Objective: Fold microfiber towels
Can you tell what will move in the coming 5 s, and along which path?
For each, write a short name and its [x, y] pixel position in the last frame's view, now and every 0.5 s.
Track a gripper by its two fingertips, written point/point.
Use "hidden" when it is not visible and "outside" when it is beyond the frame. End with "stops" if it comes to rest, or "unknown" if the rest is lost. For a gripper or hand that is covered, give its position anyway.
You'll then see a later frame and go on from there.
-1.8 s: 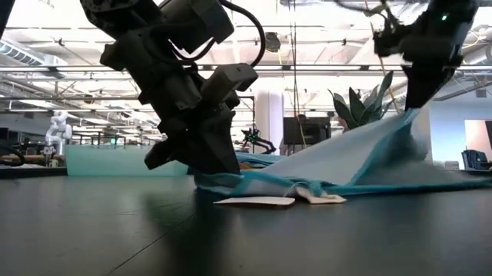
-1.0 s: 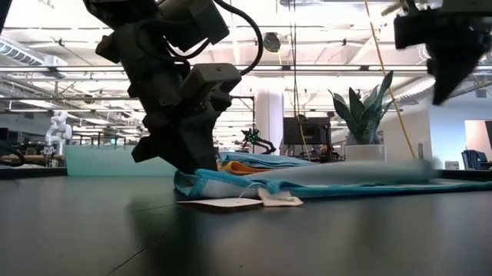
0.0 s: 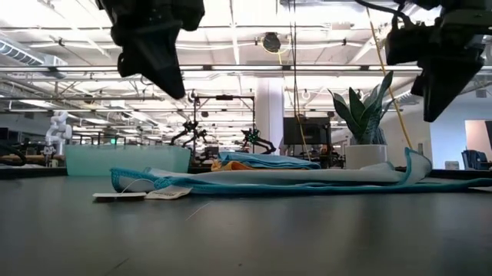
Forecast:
robot's left gripper: [182, 98]/[183, 96] [184, 97]/[184, 97] [184, 98]/[186, 96] [184, 97]/[186, 95] [188, 99]/[190, 97] [188, 100]/[190, 98] [188, 100]/[190, 98] [188, 100]/[190, 98] [185, 119]/[187, 115] [163, 176]/[164, 174] [178, 136]/[177, 136]
robot's right gripper: [431, 116]/[429, 119] [432, 146]/[423, 149] [417, 149]/[407, 155] [421, 140]/[409, 147] [424, 137]/[411, 142] [425, 152]/[411, 158] [437, 152]/[434, 154] [454, 153]/[451, 155] [459, 129]/[446, 139] [447, 123]/[435, 133] [441, 124]/[430, 134]

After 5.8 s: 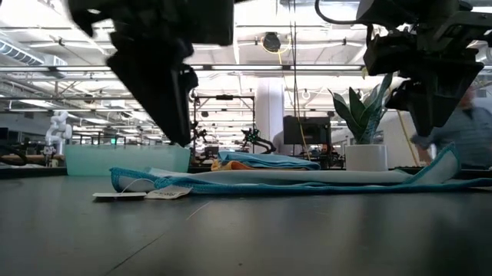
light blue microfiber towel with tags: [302, 182] [302, 182] [302, 182] [302, 182] [300, 180] [293, 178] [284, 177] [284, 177] [283, 178] [270, 181] [260, 183]
robot's left gripper: [184, 144]/[177, 141] [195, 135]/[178, 139] [188, 161]/[167, 170] [190, 171]/[172, 182] [186, 176]/[186, 176] [176, 127]/[176, 127] [127, 132]/[126, 132] [128, 132]/[127, 132] [121, 132]/[120, 133] [94, 135]/[86, 135] [120, 133]/[113, 137]
robot's right gripper: [436, 125]/[426, 134] [436, 125]/[425, 134] [433, 124]/[423, 133] [432, 124]/[422, 133] [432, 124]/[422, 133] [432, 124]/[422, 133] [438, 125]/[428, 134] [449, 158]/[448, 158] outside outside [430, 144]/[430, 144]

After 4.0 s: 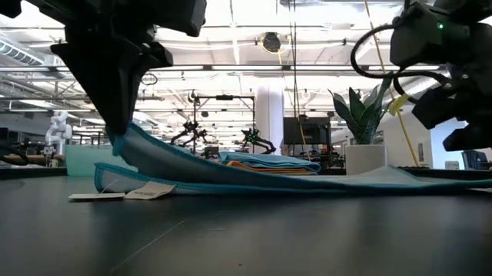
light blue microfiber towel with tags: [283, 178] [270, 181] [260, 183] [260, 183] [314, 182] stops
robot's left gripper: [121, 132]/[120, 133] [94, 135]/[86, 135] [120, 133]/[113, 137] [145, 134]/[153, 140] [145, 134]/[153, 140] [138, 142]/[155, 143] [160, 148]/[175, 145] [145, 183]/[163, 180] [158, 165]/[175, 158] [153, 169]/[171, 164] [161, 170]/[179, 163]
robot's right gripper: outside outside [430, 144]/[430, 144] [401, 192]/[401, 192] [413, 180]/[413, 180] [399, 143]/[399, 143] [400, 133]/[399, 136] [400, 132]/[399, 137] [391, 133]/[391, 138] [383, 143]/[384, 146] [382, 158]/[383, 161]

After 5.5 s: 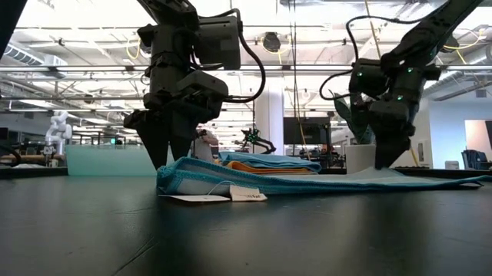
robot's left gripper: [160, 170]/[178, 164] [160, 170]/[179, 164] [175, 144]/[194, 136] [242, 115]/[263, 100] [226, 118]/[248, 104] [235, 121]/[252, 109] [266, 86]/[274, 73] [257, 85]/[264, 75] stops
robot's right gripper: [378, 167]/[380, 171] [377, 178]/[379, 180] [378, 178]/[378, 178] [377, 177]/[378, 178] [369, 175]/[369, 175] [392, 166]/[394, 167] [416, 124]/[421, 130] [473, 129]/[483, 134] outside outside outside

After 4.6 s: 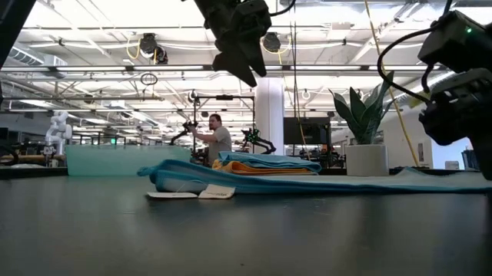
light blue microfiber towel with tags: [320, 182] [323, 182] [330, 180] [339, 177] [329, 171] [301, 167] [278, 162] [280, 172] [277, 183] stops
robot's left gripper: [254, 85]/[263, 75] [255, 85]/[263, 74] [249, 85]/[256, 74] [208, 55]/[216, 47] [155, 35]/[163, 30] [147, 29]/[155, 24] [148, 30]/[157, 25] [149, 30]/[159, 24] [158, 34]/[171, 28] [190, 71]/[205, 67] [176, 75]/[190, 74]
robot's right gripper: outside outside [490, 191]/[490, 191] [471, 157]/[471, 157] [353, 131]/[353, 131] [277, 131]/[277, 131] [247, 108]/[247, 108] [244, 135]/[243, 139] [216, 64]/[214, 92] [318, 142]/[317, 151] [319, 186]/[323, 195]

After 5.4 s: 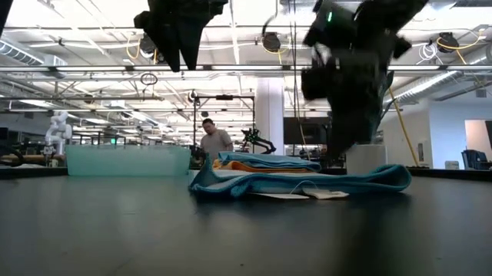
light blue microfiber towel with tags: [301, 182] [301, 182] [301, 182] [301, 182] [300, 182] [300, 182] [290, 182] [283, 179] [269, 160] [256, 141] [265, 143]
robot's left gripper: [176, 73]/[191, 70] [181, 108]/[199, 103] [186, 158]/[205, 151] [186, 158]/[204, 152] [193, 157]/[211, 151] [193, 157]/[212, 150] [193, 157]/[212, 150] [199, 147]/[217, 138] [193, 123]/[209, 113] [187, 90]/[202, 78] [185, 89]/[200, 77]
robot's right gripper: [334, 155]/[337, 164] [325, 133]/[328, 141] [318, 132]/[322, 140] [321, 151]/[325, 159] [321, 152]/[326, 160] [321, 172]/[326, 180] [302, 172]/[307, 182] [297, 169]/[298, 170] [293, 147]/[293, 147] [263, 100]/[263, 100] [282, 107]/[282, 107]

